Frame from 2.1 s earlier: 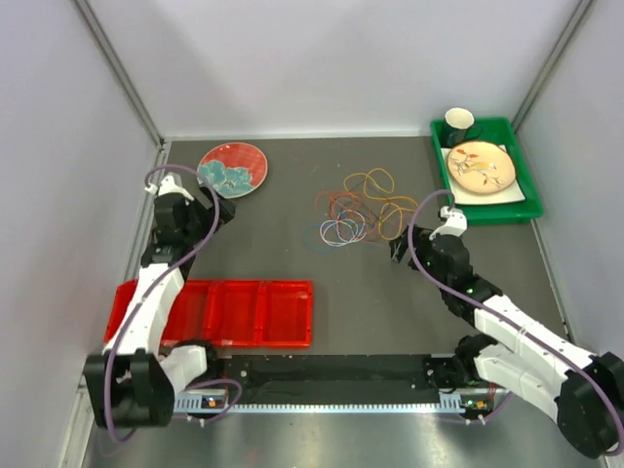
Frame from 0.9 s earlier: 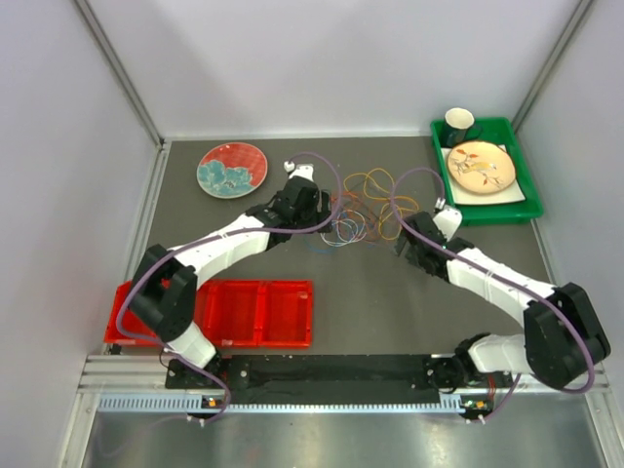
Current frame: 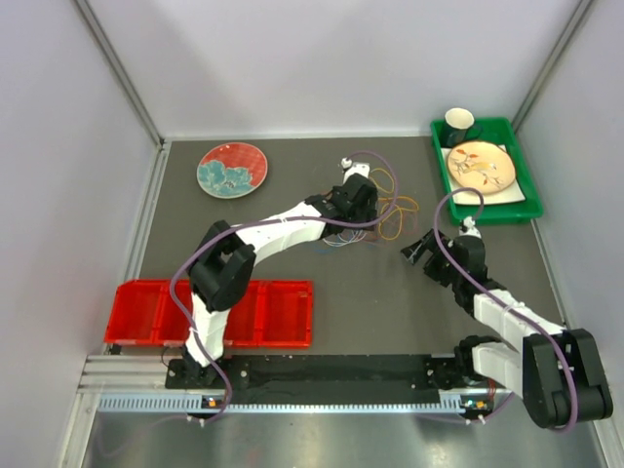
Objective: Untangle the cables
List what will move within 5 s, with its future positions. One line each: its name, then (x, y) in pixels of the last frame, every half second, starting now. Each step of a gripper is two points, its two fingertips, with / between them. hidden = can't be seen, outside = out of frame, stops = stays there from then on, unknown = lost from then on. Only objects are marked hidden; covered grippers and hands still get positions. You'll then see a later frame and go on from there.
orange cable: (343, 207) (347, 205) (352, 202) (355, 197) (349, 182) (357, 164) (347, 138) (344, 140) (340, 143) (333, 148) (331, 148)
thin pink cable: (374, 222) (374, 222) (374, 222) (374, 222) (372, 222) (372, 222) (371, 217) (367, 212) (365, 208) stops
robot's left gripper: (349, 218)/(371, 221) (352, 215)/(372, 217) (358, 220)/(361, 220) (365, 197)/(365, 197) (347, 108)/(347, 108) (331, 82)/(331, 82) (312, 44)/(312, 44) (315, 52)/(315, 52) (308, 50)/(308, 50) (303, 53)/(303, 53) (303, 53)/(303, 53)
robot's right gripper: (403, 250)/(424, 265) (402, 251)/(423, 266) (402, 250)/(423, 265) (402, 250)/(423, 265) (402, 250)/(423, 265) (402, 250)/(423, 265) (378, 244)/(397, 247) (340, 213)/(362, 214) (327, 214)/(344, 215) (328, 212)/(347, 213) (320, 207)/(345, 207)

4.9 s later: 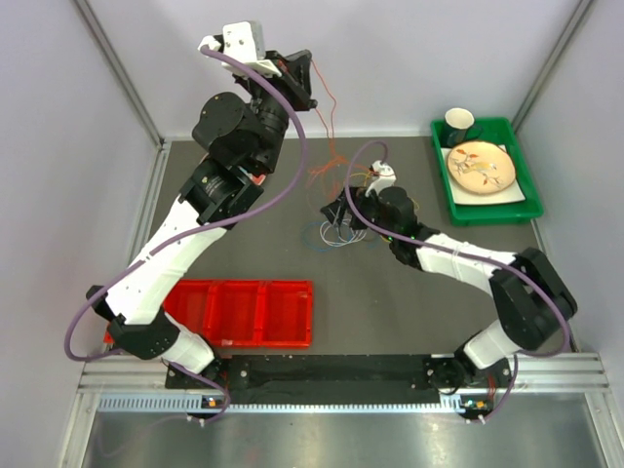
orange cable: (331, 149) (327, 142) (313, 137) (273, 132) (277, 184) (261, 231) (274, 241) (291, 248) (260, 265) (276, 293) (278, 295)
thin pink cable: (363, 208) (363, 208) (366, 211) (374, 217) stops
robot's left gripper: (303, 53)/(303, 53) (299, 54)/(299, 54) (270, 13)/(270, 13) (216, 23)/(216, 23) (222, 106)/(222, 106) (224, 159)/(224, 159) (247, 186)/(247, 186) (248, 189)/(248, 189) (240, 222)/(240, 222) (246, 258)/(246, 258) (250, 269)/(250, 269)
robot's right gripper: (322, 208)/(346, 208) (319, 202)/(328, 202) (340, 225)/(340, 225) (358, 230)/(360, 231) (347, 217)/(372, 223) (350, 222)/(375, 228) (350, 224)/(375, 230) (350, 224)/(375, 230) (350, 225)/(375, 231) (348, 231)/(373, 236) (348, 232)/(373, 237)

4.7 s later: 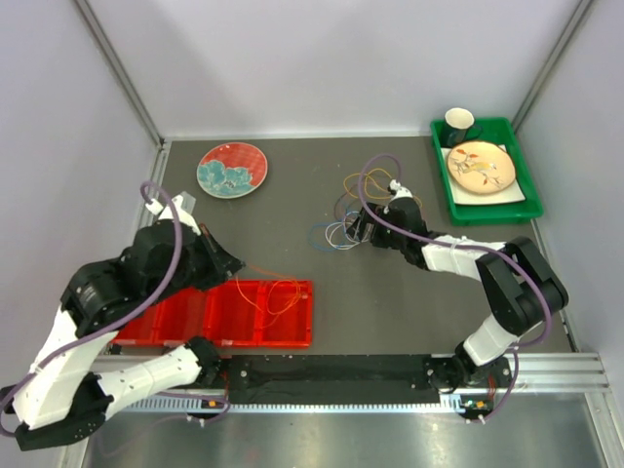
orange cable: (275, 292) (280, 298) (285, 304) (289, 307) (287, 309) stops
robot's left gripper: (245, 264)/(245, 264) (254, 276)/(254, 276) (267, 284)/(267, 284) (269, 302)/(269, 302) (266, 303)/(279, 299) (260, 285)/(282, 280) (271, 308)/(278, 306) (286, 316)/(290, 315) (285, 288)/(297, 286) (297, 247)/(313, 247) (331, 230)/(349, 231)
robot's right gripper: (348, 231)/(373, 236) (348, 231)/(373, 236) (347, 230)/(373, 235) (347, 230)/(373, 236) (347, 231)/(373, 236) (345, 232)/(371, 236) (345, 226)/(372, 229) (346, 231)/(373, 234) (346, 230)/(373, 233) (364, 222)/(393, 228) (371, 222)/(398, 229)

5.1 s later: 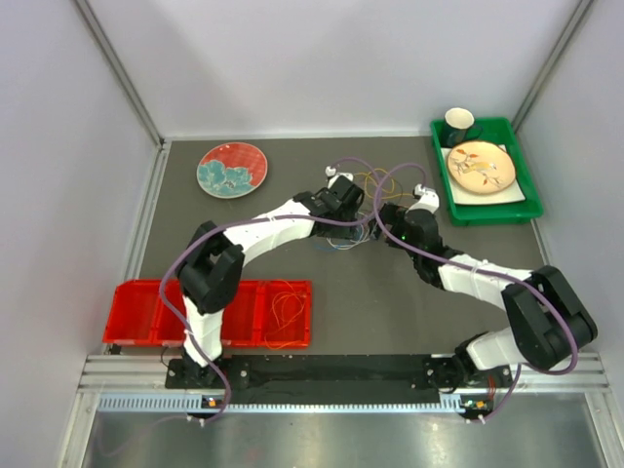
blue cable: (336, 232) (336, 232) (338, 231) (340, 222) (342, 213) (343, 205) (342, 244) (348, 252) (349, 254) (349, 253) (350, 240)
thin pink cable: (374, 217) (374, 217) (374, 217) (372, 214) (369, 211) (366, 209) (349, 257) (346, 269) stops
robot's left gripper: (334, 234)/(351, 235) (345, 234)/(358, 235) (355, 215)/(370, 218) (355, 222)/(370, 227) (357, 226)/(357, 226) (362, 166)/(362, 166) (301, 165)/(339, 169) (310, 214)/(338, 217) (334, 240)/(358, 243) (361, 237)/(372, 239) (366, 212)/(366, 212)
robot's right gripper: (372, 221)/(399, 229) (378, 219)/(405, 228) (380, 217)/(406, 227) (381, 217)/(407, 228) (380, 219)/(405, 229) (379, 220)/(405, 230) (380, 222)/(406, 231) (381, 221)/(407, 231) stops

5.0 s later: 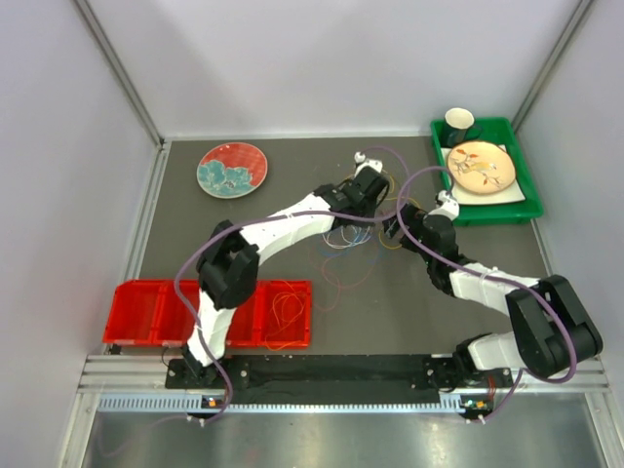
blue cable: (350, 245) (344, 143) (313, 191) (294, 201) (253, 208) (235, 248) (236, 265) (232, 283) (234, 294) (235, 302) (233, 312)
thin pink cable: (346, 270) (341, 208) (322, 239) (309, 243) stops
robot's left gripper: (365, 218)/(365, 218) (321, 116)/(321, 116) (308, 145)/(308, 145) (271, 151)/(271, 151) (223, 165)/(223, 165) (215, 205)/(215, 205) (216, 227)/(216, 227) (216, 252)/(216, 252) (217, 266)/(217, 266) (212, 273)/(212, 273) (217, 278)/(217, 278)
robot's right gripper: (386, 220)/(411, 232) (385, 221)/(410, 233) (380, 222)/(404, 232) (368, 225)/(391, 232) (367, 223)/(389, 230) (366, 225)/(388, 232) (366, 225)/(388, 232) (366, 227)/(388, 235) (364, 229)/(387, 236) stops

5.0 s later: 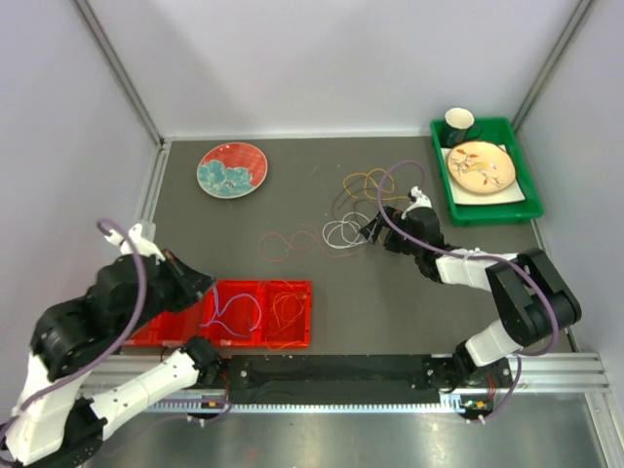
orange cable: (286, 313) (286, 313) (286, 313) (286, 312) (288, 310) (299, 300) (311, 284) (291, 292) (281, 297) stops
blue cable: (233, 313) (227, 309) (225, 318) (231, 321) (233, 321) (243, 308) (258, 281) (241, 280) (231, 286) stops
thin pink cable: (304, 244) (304, 244) (304, 244) (304, 244) (304, 244) (307, 244) (317, 241) (322, 237) stops
red compartment tray: (210, 313) (210, 313) (210, 313) (210, 313) (211, 314) (223, 301) (243, 272) (229, 269) (219, 274) stops
robot's left gripper: (216, 278)/(216, 278) (218, 281)/(218, 281) (222, 294)/(222, 294) (226, 299)/(253, 289) (247, 303)/(268, 296) (264, 292)/(270, 291) (302, 257)/(308, 258) (248, 270)/(274, 282) (260, 246)/(289, 255) (280, 229)/(304, 231) (291, 227)/(304, 227)

